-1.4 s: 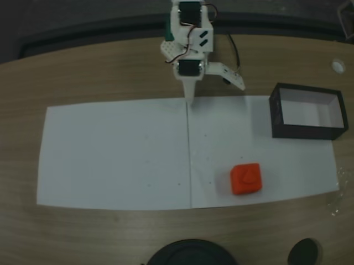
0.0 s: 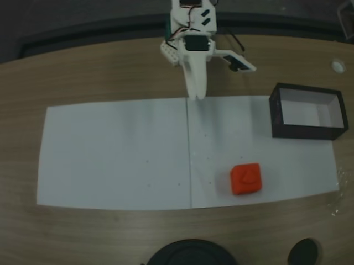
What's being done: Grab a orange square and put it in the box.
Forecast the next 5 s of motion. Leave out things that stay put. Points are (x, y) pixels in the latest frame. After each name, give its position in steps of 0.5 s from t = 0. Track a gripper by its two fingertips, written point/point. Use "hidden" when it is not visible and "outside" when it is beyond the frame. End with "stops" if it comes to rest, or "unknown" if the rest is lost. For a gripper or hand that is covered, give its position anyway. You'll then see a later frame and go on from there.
orange cube: (246, 179) (246, 179) (246, 179) (246, 179) (246, 179) (245, 179) (252, 183) (253, 180) (253, 176) (258, 158) (315, 105)
gripper: (199, 100)/(195, 105) (252, 114)/(235, 107) (278, 166)/(256, 150) (267, 177)/(248, 157) (262, 181)/(244, 161) (266, 184)/(260, 179) (266, 184)/(256, 174) (267, 188)/(252, 171) (269, 187)/(258, 176) (276, 172)/(266, 163) (340, 109)/(327, 106)

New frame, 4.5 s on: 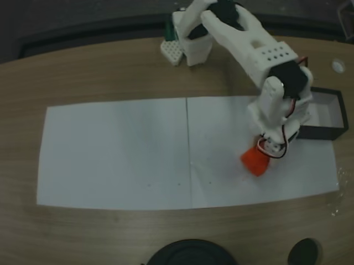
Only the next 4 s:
orange cube: (258, 158) (315, 105) (315, 92) (306, 95) (292, 110) stops
gripper: (276, 172)/(266, 163) (340, 109)/(327, 106) (342, 77)/(331, 76) (337, 89)/(322, 86) (334, 97)/(330, 96) (228, 42)/(228, 42) outside outside (186, 118)/(186, 118)

